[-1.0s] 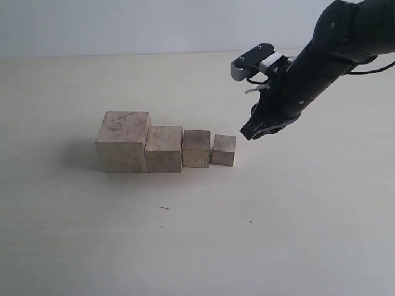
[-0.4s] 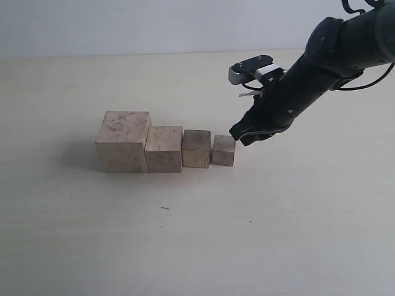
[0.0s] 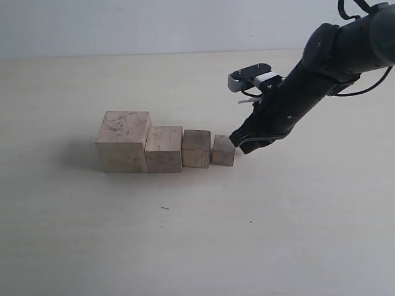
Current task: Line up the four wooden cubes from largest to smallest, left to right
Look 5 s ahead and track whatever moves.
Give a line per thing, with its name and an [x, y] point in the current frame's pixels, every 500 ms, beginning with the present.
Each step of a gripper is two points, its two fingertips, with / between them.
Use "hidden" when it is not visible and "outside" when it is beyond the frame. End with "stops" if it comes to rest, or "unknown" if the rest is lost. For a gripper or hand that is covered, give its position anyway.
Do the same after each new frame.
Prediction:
smallest wooden cube: [223, 150] [223, 150] [220, 150] [217, 149] stops
robot's right gripper: [242, 150]/[249, 146] [238, 150]/[246, 147] [232, 149]/[241, 146] [229, 147]/[237, 145] [226, 155]/[234, 154] [228, 147]/[236, 145] [238, 76]/[239, 76] [276, 80]/[276, 80] [289, 49]/[289, 49] outside outside

